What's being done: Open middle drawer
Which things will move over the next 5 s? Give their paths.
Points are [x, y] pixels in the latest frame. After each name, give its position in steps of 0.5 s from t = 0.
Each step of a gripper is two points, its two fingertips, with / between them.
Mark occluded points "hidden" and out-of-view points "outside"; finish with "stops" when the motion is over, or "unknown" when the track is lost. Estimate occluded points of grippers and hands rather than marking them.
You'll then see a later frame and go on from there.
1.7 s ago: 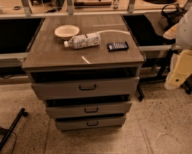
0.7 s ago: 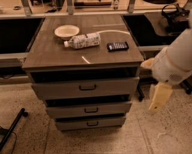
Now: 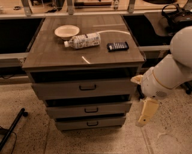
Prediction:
robot gripper: [131, 80]/[139, 125] [128, 89]/[135, 130] [123, 97]/[129, 135] [118, 104]/[122, 140] [115, 106]/[119, 140] [113, 106]/[118, 139] [110, 105]/[116, 136] [109, 103]/[115, 133] [110, 101]/[116, 131] [109, 99]/[116, 128] [109, 99]/[116, 126]

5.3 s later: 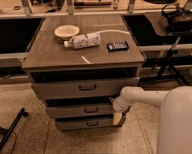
grey drawer with black handle: [89, 106] [89, 107] [89, 110] [89, 115] [90, 120] [90, 120] [90, 120] [90, 121] [90, 124] stops
robot gripper: [109, 98]/[115, 125] [108, 101]/[113, 122] [109, 106]/[111, 119] [110, 111]/[113, 125] [112, 109]/[119, 139] [112, 111]/[119, 140] [112, 118]/[119, 143] [112, 124]/[116, 140] [113, 130]/[115, 139] [113, 130]/[115, 139] [113, 128]/[117, 143]

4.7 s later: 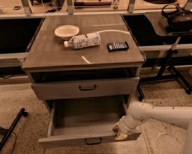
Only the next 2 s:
robot gripper: [113, 130]/[115, 139] [113, 128]/[118, 145] [113, 123]/[121, 148] [114, 117]/[125, 148] [118, 111]/[131, 142]

